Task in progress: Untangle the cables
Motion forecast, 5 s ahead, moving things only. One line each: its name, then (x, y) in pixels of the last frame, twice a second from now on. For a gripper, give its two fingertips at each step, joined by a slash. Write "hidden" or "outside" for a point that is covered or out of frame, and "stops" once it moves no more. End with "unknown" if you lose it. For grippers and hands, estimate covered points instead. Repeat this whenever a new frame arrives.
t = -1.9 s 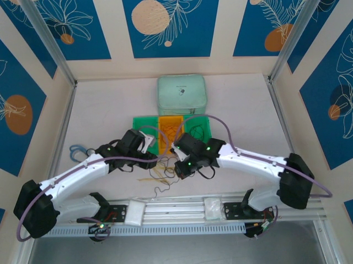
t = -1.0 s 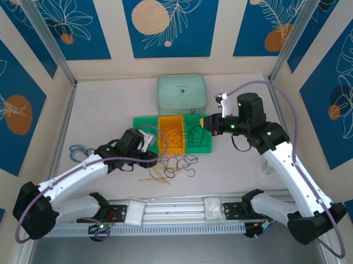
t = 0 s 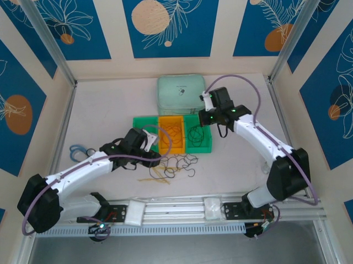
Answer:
robot's left gripper: (154, 157)/(159, 159) (154, 156)/(160, 159) (154, 160)/(158, 162) (157, 161)/(162, 164) (159, 160)/(164, 163) (161, 162)/(163, 163) (164, 157)/(165, 157) (165, 144)/(166, 145) (155, 150)/(159, 152) (137, 149)/(143, 150) (135, 149)/(141, 150)
robot's right gripper: (202, 117)/(202, 116) (196, 125)/(200, 123) (200, 122)/(205, 121) (199, 132)/(203, 131) (199, 131)/(203, 130) (201, 131)/(205, 130) (195, 136)/(199, 135) (179, 162)/(182, 161) (170, 166)/(174, 165) (169, 168)/(172, 164) (166, 169)/(168, 165)

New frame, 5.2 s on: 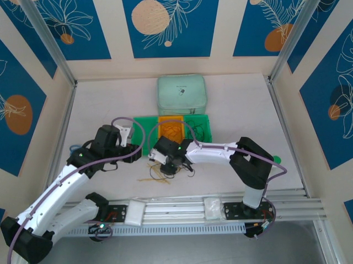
thin black cable: (184, 164) (184, 164) (184, 164) (184, 164) (184, 164) (184, 164) (184, 164) (184, 164) (184, 164) (185, 164) (187, 153)
robot's left gripper: (135, 150)/(140, 150) (135, 153)/(141, 154) (136, 154)/(142, 154) (136, 154)/(142, 154) (135, 154)/(141, 155) (136, 156)/(142, 156) (138, 158)/(144, 158) (138, 158)/(144, 159) (139, 158)/(144, 159) (142, 158)/(147, 158) (153, 160)/(157, 162)
robot's right gripper: (166, 170)/(168, 165) (165, 164)/(165, 164) (164, 166)/(165, 162) (165, 166)/(166, 162) (165, 162)/(165, 162) (173, 164)/(175, 161) (191, 160)/(195, 158) (192, 161)/(198, 160) (188, 162)/(195, 162) (192, 161)/(192, 161) (193, 147)/(193, 147)

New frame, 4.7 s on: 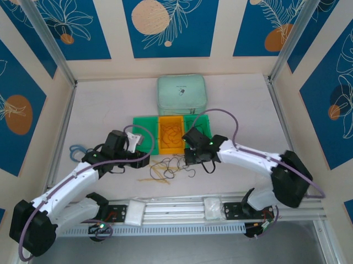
thin black cable: (185, 163) (188, 146) (191, 134) (194, 129) (196, 131) (197, 135) stops
robot's left gripper: (145, 158)/(150, 159) (156, 161)/(160, 162) (156, 158)/(161, 160) (155, 156)/(160, 158) (156, 155)/(161, 156) (154, 155)/(159, 157) (150, 155)/(155, 157) (147, 155)/(152, 158) (150, 158)/(155, 161) (159, 162)/(164, 165) (161, 160)/(165, 164)
robot's right gripper: (191, 158)/(191, 158) (194, 138)/(195, 138) (200, 121)/(200, 121) (207, 110)/(207, 110) (198, 121)/(199, 121) (200, 129)/(200, 129) (199, 130)/(199, 130) (203, 127)/(205, 126) (205, 126)/(209, 126) (203, 144)/(206, 144) (203, 142)/(206, 142)

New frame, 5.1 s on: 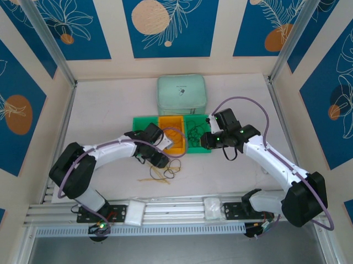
robot's left gripper: (161, 160)/(166, 164) (163, 160)/(167, 163) (164, 162)/(165, 163) (169, 144)/(171, 146) (155, 151)/(160, 153) (142, 151)/(149, 152) stops
robot's right gripper: (203, 142)/(206, 142) (205, 141)/(208, 140) (207, 141)/(210, 141) (204, 145)/(207, 145) (183, 171)/(186, 169) (179, 176)/(181, 172) (177, 175)/(178, 171) (175, 173)/(176, 169) (172, 167)/(172, 167) (169, 162)/(169, 162) (171, 148)/(171, 147)

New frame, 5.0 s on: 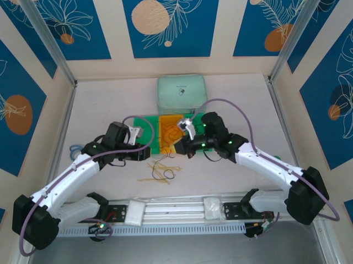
looped black cable: (164, 163) (175, 149) (186, 138) (196, 123) (202, 109) (201, 116) (200, 127) (199, 131) stops
robot's right gripper: (171, 147)/(171, 147) (185, 131)/(185, 131) (204, 115)/(204, 115) (211, 103)/(211, 102) (213, 88)/(213, 88) (209, 90)/(209, 89) (201, 116)/(201, 116) (202, 125)/(202, 125) (192, 129)/(192, 129) (196, 124)/(198, 123) (212, 125)/(216, 125)

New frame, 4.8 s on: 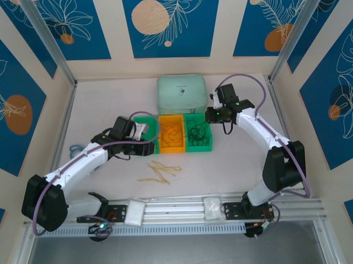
robot's left gripper: (148, 149)/(154, 149) (148, 149)/(154, 149) (148, 148)/(154, 149) (148, 148)/(153, 149) (145, 151)/(150, 152) (142, 155)/(147, 155) (141, 156)/(146, 156) (140, 156)/(146, 156) (140, 156)/(146, 156) (140, 156)/(146, 156) (138, 153)/(144, 154)
robot's right gripper: (208, 118)/(211, 118) (210, 124)/(214, 124) (208, 124)/(209, 124) (200, 124)/(200, 124) (185, 131)/(187, 130) (181, 162)/(185, 160) (181, 169)/(185, 168) (180, 169)/(184, 168) (180, 170)/(181, 170) (180, 165)/(180, 165) (179, 160)/(179, 160)

